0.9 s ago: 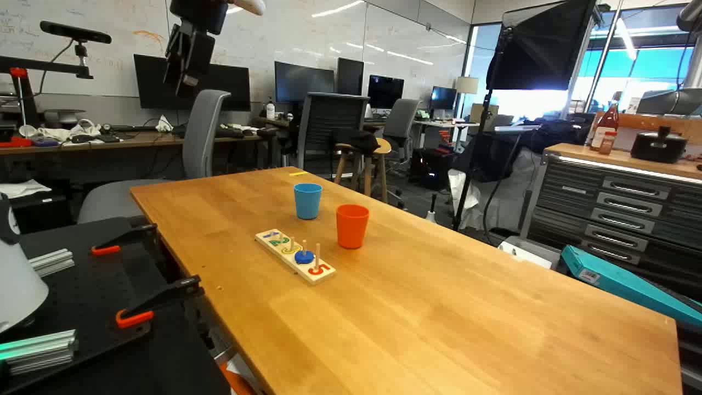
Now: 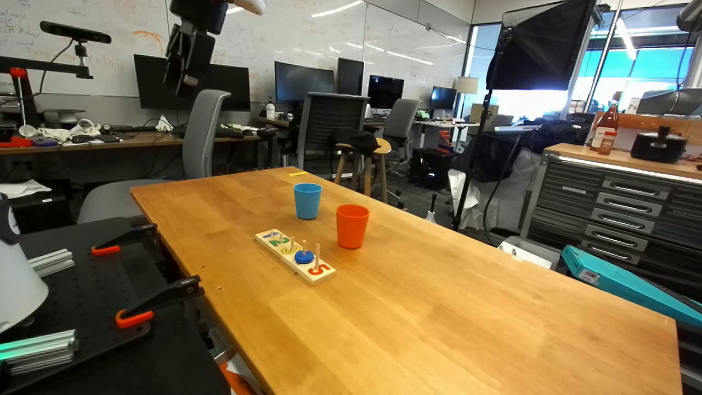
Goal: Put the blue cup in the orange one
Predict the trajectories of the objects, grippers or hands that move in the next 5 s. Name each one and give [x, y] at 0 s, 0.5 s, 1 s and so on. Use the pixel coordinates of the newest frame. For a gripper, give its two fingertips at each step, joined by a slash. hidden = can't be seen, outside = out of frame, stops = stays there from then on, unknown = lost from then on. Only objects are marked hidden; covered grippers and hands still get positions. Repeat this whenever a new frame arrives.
blue plastic cup: [307, 201] [307, 201] [307, 201] [307, 201] [307, 201] [307, 201] [307, 201] [307, 201] [307, 201] [306, 200] [321, 187]
gripper: [184, 99]/[171, 89] [184, 99]/[171, 89] [184, 99]/[171, 89] [237, 114]/[216, 104] [279, 135]/[257, 126] [298, 159]/[276, 152] [303, 176]/[281, 168] [303, 187]/[282, 179] [301, 195]/[289, 191] [299, 193]/[297, 192] [312, 183]/[311, 182]

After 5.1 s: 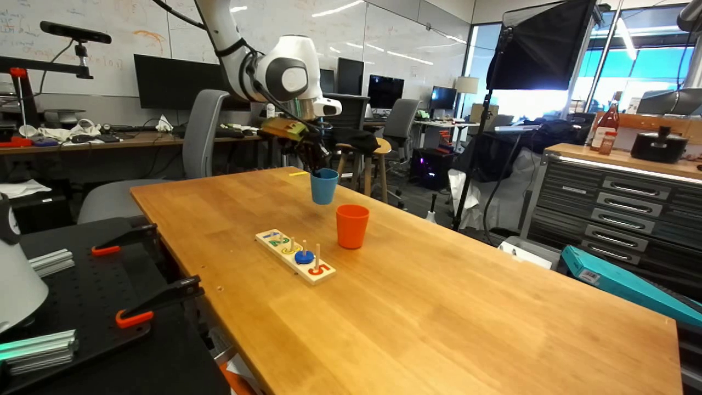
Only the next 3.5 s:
blue plastic cup: [324, 185] [349, 170] [355, 174] [359, 181] [355, 191] [349, 216] stops
gripper: [317, 180]/[316, 179] [344, 164]/[342, 164] [351, 161]/[350, 161] [353, 175]/[352, 175] [345, 189]/[344, 189] [349, 189]/[342, 188] [340, 165]/[321, 159] [342, 130]/[319, 124]

